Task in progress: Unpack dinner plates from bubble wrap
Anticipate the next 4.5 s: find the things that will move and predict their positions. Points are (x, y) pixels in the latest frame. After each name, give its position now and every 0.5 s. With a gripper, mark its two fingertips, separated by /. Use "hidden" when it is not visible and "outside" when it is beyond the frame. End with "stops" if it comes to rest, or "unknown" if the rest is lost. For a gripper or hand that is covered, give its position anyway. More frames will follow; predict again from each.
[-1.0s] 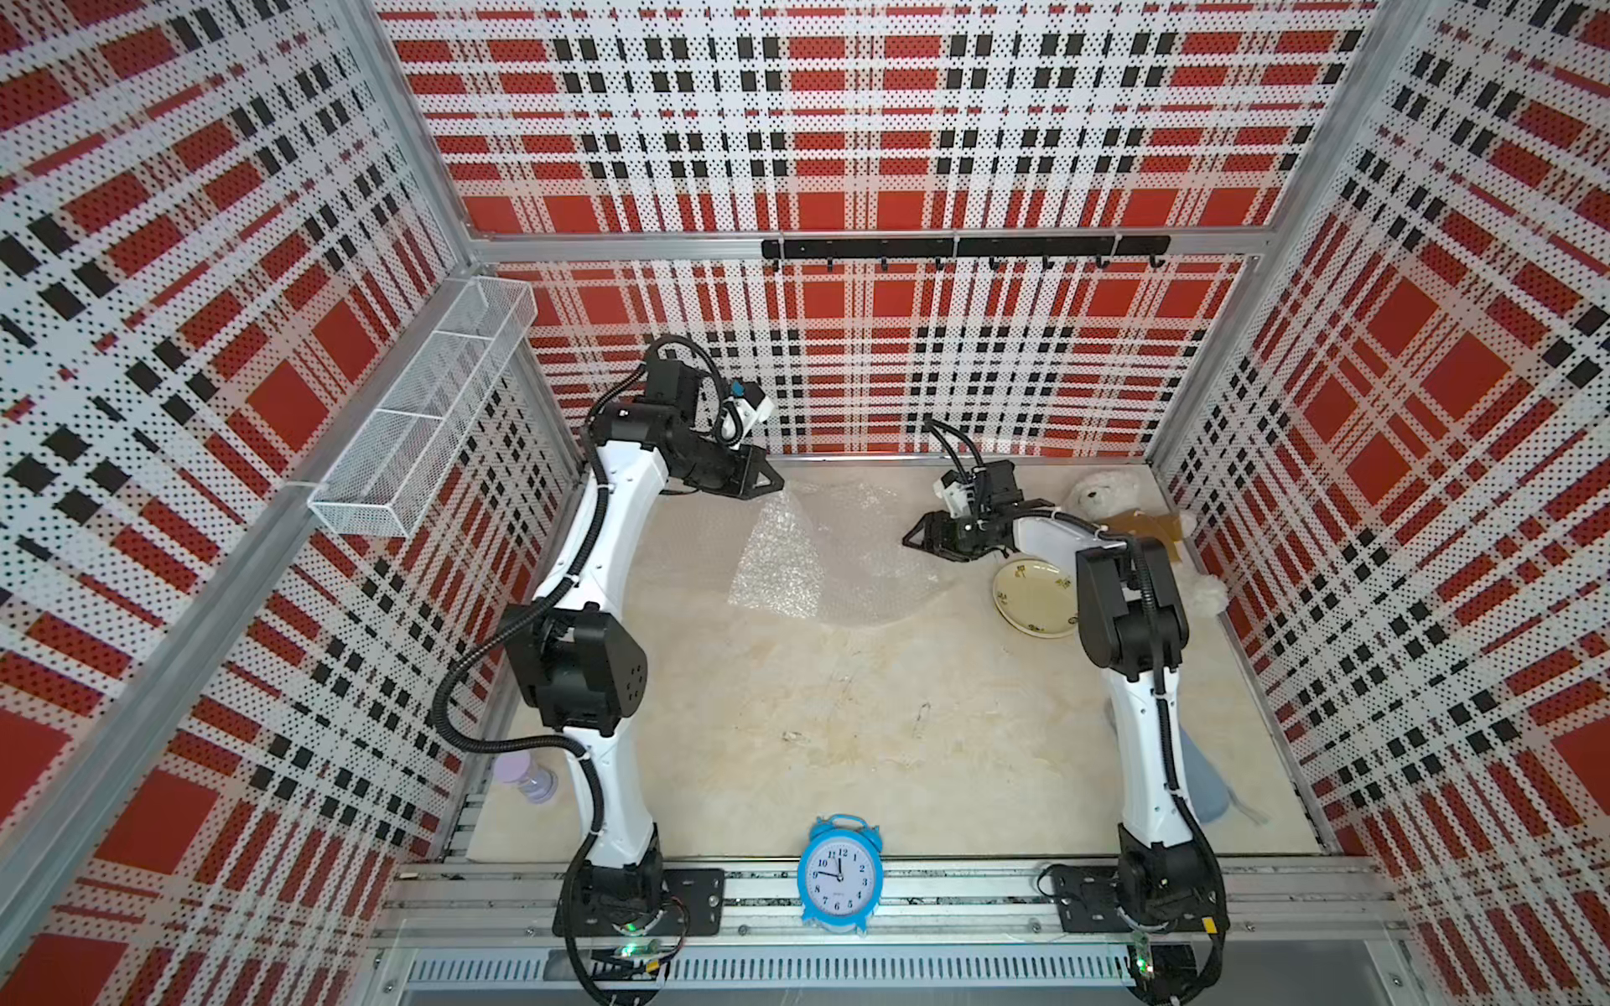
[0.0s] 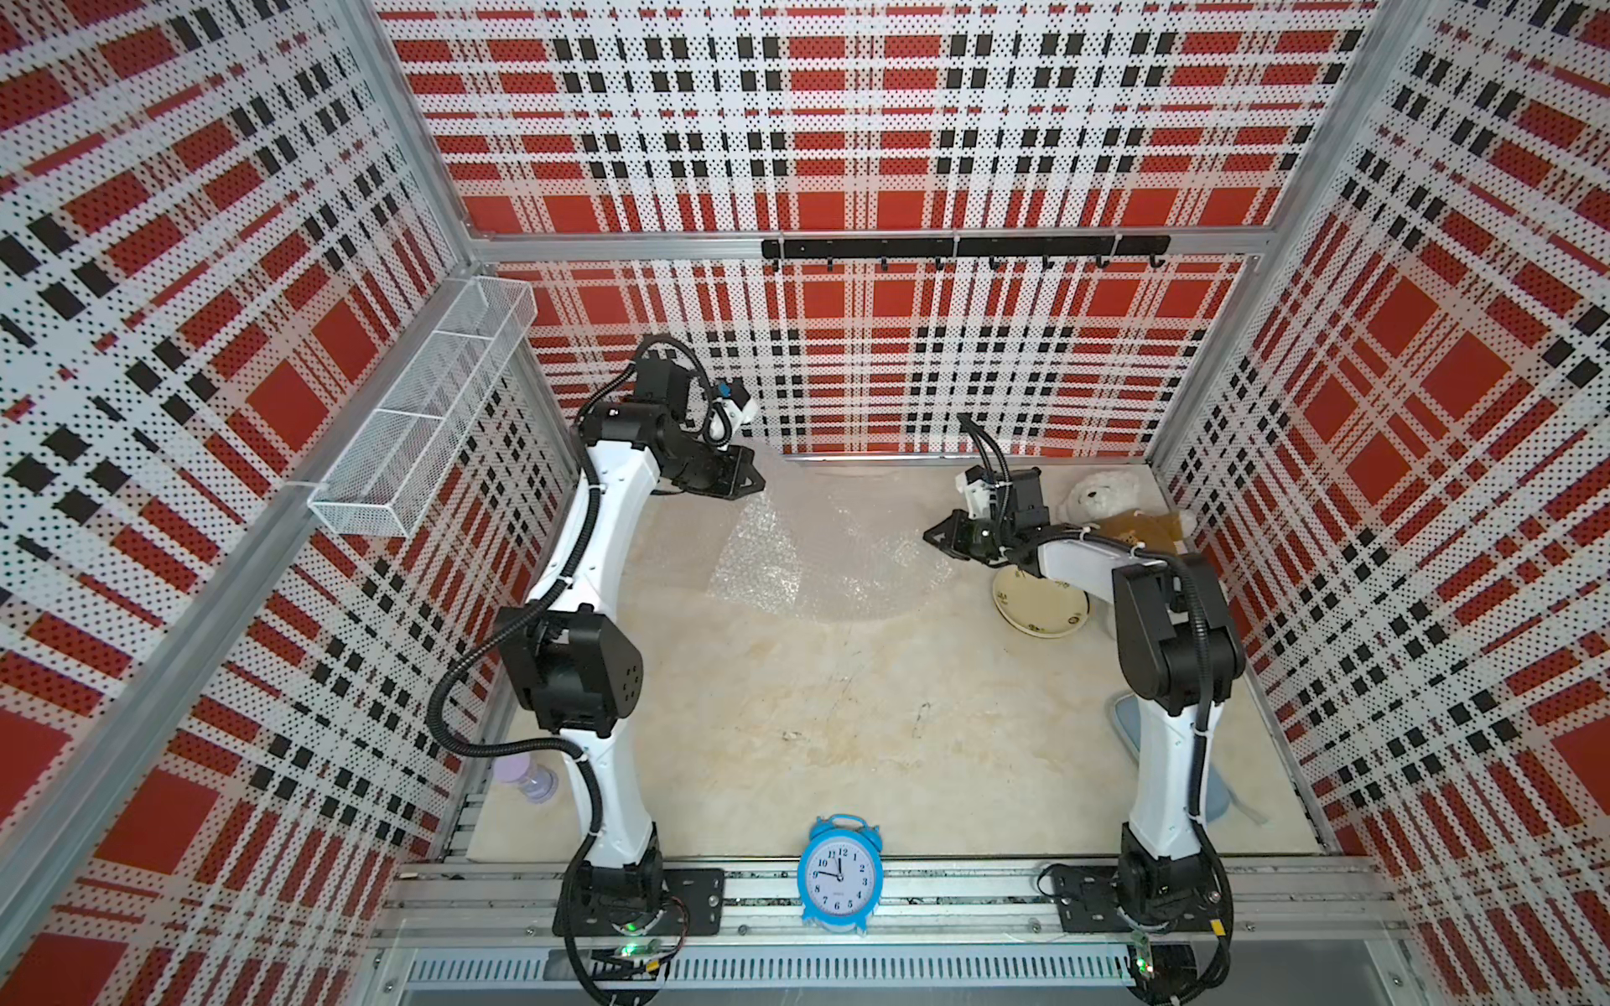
clear bubble wrap sheet: (825, 548) (813, 550) (802, 552) stops
robot's left gripper: (761, 485)/(763, 485) (732, 499)/(734, 500) (707, 510)/(709, 510) (671, 526)/(678, 526) (625, 524)/(685, 522) (632, 465)/(699, 460) (661, 514)/(720, 505) (645, 559)/(708, 548) (628, 599)/(694, 591) (626, 599)/(690, 590)
robot's right gripper: (924, 535)/(924, 536) (932, 566)/(932, 566) (916, 573)/(917, 573) (907, 571)/(911, 573) (907, 575)/(917, 579) (945, 531)/(964, 536) (1018, 522)/(1069, 535) (1043, 544)/(1101, 554) (1051, 595)/(1112, 596) (1037, 603)/(1096, 598)

